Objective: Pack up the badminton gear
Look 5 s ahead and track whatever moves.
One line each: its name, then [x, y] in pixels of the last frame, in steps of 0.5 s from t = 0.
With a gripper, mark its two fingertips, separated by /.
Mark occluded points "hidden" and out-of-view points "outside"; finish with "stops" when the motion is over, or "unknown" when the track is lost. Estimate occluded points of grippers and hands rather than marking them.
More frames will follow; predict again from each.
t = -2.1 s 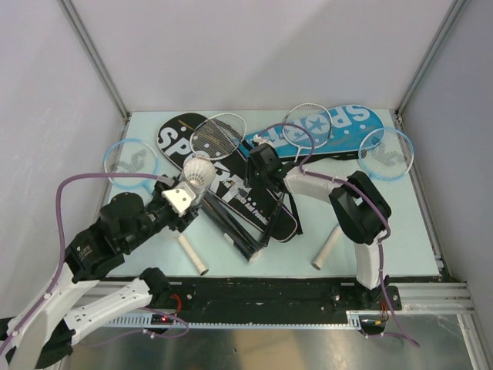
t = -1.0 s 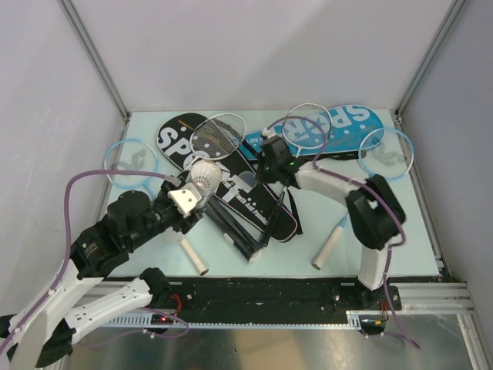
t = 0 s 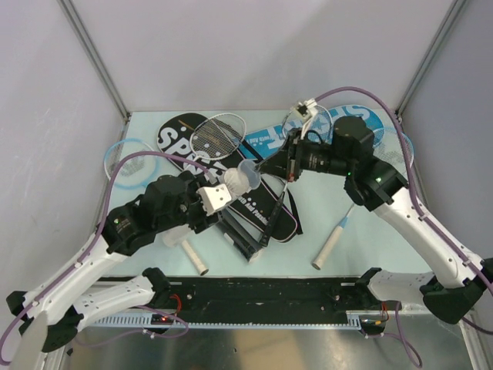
white shuttlecock tube: [205, 207] [205, 208] [204, 208] [203, 208] [202, 210] [200, 213] [198, 215] [200, 216] [193, 220] [204, 210] [223, 188]
clear round tube lid: [249, 174] [239, 183] [238, 182] [238, 182] [238, 184] [237, 186] [235, 187] [239, 189] [237, 188] [241, 173] [244, 139]
robot's left gripper: [209, 193]/[219, 213] [210, 195]/[219, 215] [210, 195]/[219, 215] [210, 195]/[218, 216] [209, 197]/[218, 217] [206, 203]/[214, 223] [203, 203]/[212, 223] [211, 199]/[219, 220] [203, 205]/[212, 224] [204, 202]/[214, 220] [219, 170]/[234, 186]
robot's right gripper: [256, 166]/[256, 166] [247, 176]/[247, 176] [247, 173]/[247, 173] [243, 177]/[249, 172] [237, 178]/[244, 172] [232, 179]/[238, 175] [231, 178]/[237, 176] [241, 179]/[247, 177] [235, 188]/[243, 187] [241, 179]/[250, 178] [278, 177]/[297, 167]

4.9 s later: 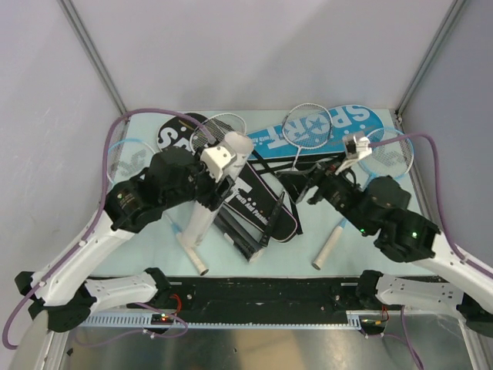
white shuttlecock tube: [217, 190] [262, 178] [313, 184] [318, 199] [321, 212] stops
clear round tube lid: [240, 143] [277, 117] [329, 126] [336, 146] [340, 163] [340, 163] hidden [340, 163] hidden hidden hidden
white racket with black grip: [180, 178] [180, 178] [180, 178] [180, 178] [180, 178] [180, 178] [180, 178] [180, 178] [180, 178] [184, 177] [189, 176]
robot's left gripper: [217, 174]/[232, 190] [262, 160]/[278, 172] [314, 166]/[330, 174] [322, 180]/[338, 186] [313, 177]/[336, 187] [247, 150]/[276, 156] [179, 171]/[204, 166] [172, 165]/[192, 165] [185, 158]/[198, 161] [188, 158]/[195, 160] [193, 159]/[193, 159]
robot's right gripper: [276, 172]/[295, 164] [310, 192]/[331, 180] [344, 194]/[366, 185] [344, 194]/[368, 185] [335, 194]/[361, 187] [320, 191]/[346, 190] [295, 184]/[308, 187] [279, 185]/[290, 187] [274, 184]/[284, 184] [278, 179]/[287, 179] [281, 173]/[291, 173]

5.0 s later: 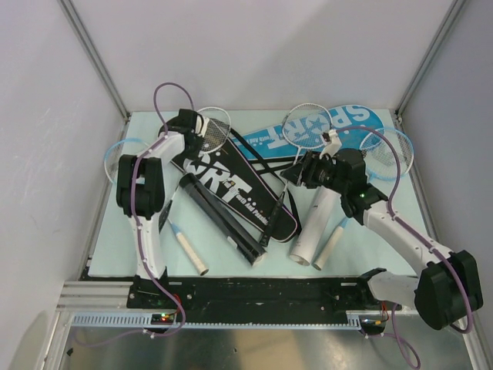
white racket with black grip: [190, 176] [180, 148] [175, 125] [188, 138] [201, 152] [228, 148] [281, 142] [325, 138] [332, 140] [334, 141] [326, 150]
robot's left gripper: [193, 159]/[193, 159] [178, 134]/[178, 134] [177, 114]/[177, 114] [194, 131]/[194, 131] [196, 137]/[200, 134] [191, 155]/[207, 146] [209, 157]/[223, 151] [243, 155]/[253, 151] [248, 171]/[258, 167] [252, 173]/[252, 173] [236, 171]/[236, 171]
robot's right gripper: [281, 173]/[291, 173] [271, 178]/[281, 177] [236, 190]/[250, 187] [212, 195]/[227, 189] [214, 194]/[214, 194] [239, 174]/[240, 173] [290, 179]/[290, 179] [320, 180]/[321, 180] [327, 182]/[328, 182] stops

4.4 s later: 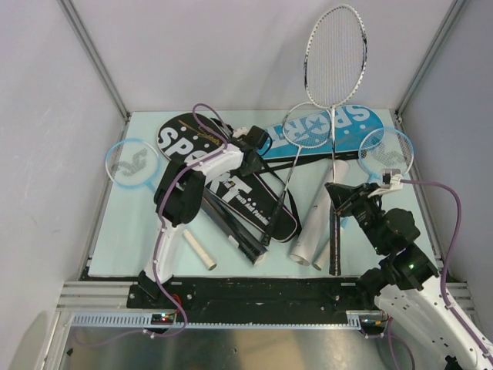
white racket with black grip: [335, 140] [328, 148] [320, 156] [310, 174] [297, 199] [298, 208] [311, 204] [317, 200] [321, 196] [320, 194] [309, 208]
white racket with black grip: [296, 174] [293, 172] [291, 170] [294, 171] [303, 175] [307, 177] stops
black racket bag: [227, 177] [222, 174] [217, 170] [214, 172] [214, 179] stops
black shuttlecock tube: [223, 220] [217, 225] [212, 230] [209, 233] stops
robot's left gripper: [250, 173]/[254, 172] [244, 172]/[244, 172] [226, 164]/[226, 164] [230, 154]/[230, 154] [227, 161]/[227, 161] [224, 159]/[226, 158] [240, 171]/[249, 170] [236, 179]/[248, 177] [238, 183]/[243, 182] [240, 182]/[240, 182] [237, 177]/[237, 177]
robot's right gripper: [328, 183]/[329, 183] [329, 183]/[330, 183] [326, 183]/[327, 183] [306, 202]/[307, 202] [293, 224]/[294, 224] [302, 225]/[303, 225] [315, 221]/[316, 221] [323, 219]/[324, 219] [325, 217]/[326, 217] [325, 216]/[326, 216] [312, 227]/[313, 227]

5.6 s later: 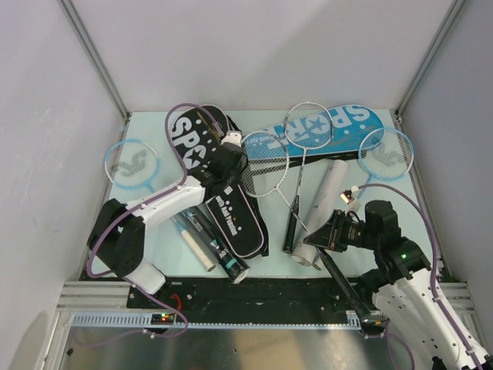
white racket with black grip: [305, 224] [297, 224] [279, 209] [260, 195] [252, 187] hidden hidden hidden hidden hidden hidden
black racket bag: [218, 182] [222, 182] [224, 182] [227, 183] [231, 183] [233, 182] [233, 184] [231, 187] stops
robot's left gripper: [237, 174]/[237, 174] [240, 173]/[240, 173] [243, 177]/[243, 177] [244, 182]/[244, 182] [245, 185]/[245, 185] stops
robot's right gripper: [305, 240]/[305, 240] [296, 239]/[297, 239] [277, 227]/[278, 227] [260, 203]/[260, 204] [252, 194]/[253, 194] [245, 192]/[246, 192] [240, 194]/[241, 194] [252, 182]/[262, 183] [289, 177]/[300, 181] [294, 183]/[303, 186] [300, 182]/[300, 182]

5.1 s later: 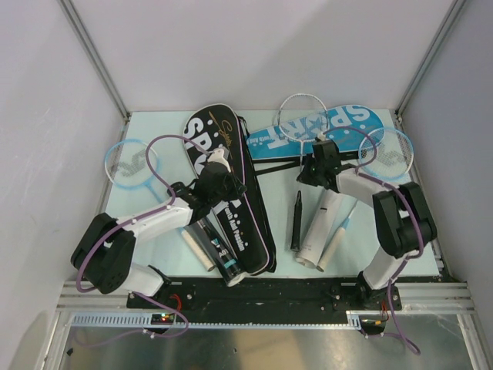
white racket with black grip: [302, 172] [301, 177] [299, 214] [292, 219] [273, 212] [253, 195] hidden hidden hidden hidden hidden
robot's right gripper: [300, 179]/[300, 179] [307, 180]/[307, 180] [307, 225]/[307, 225] [298, 225]/[298, 225] [275, 218]/[275, 218] [257, 197]/[257, 197] [248, 192]/[250, 192] [258, 195]/[269, 193] [265, 230]/[274, 227] [257, 226]/[260, 225] [247, 226]/[250, 226]

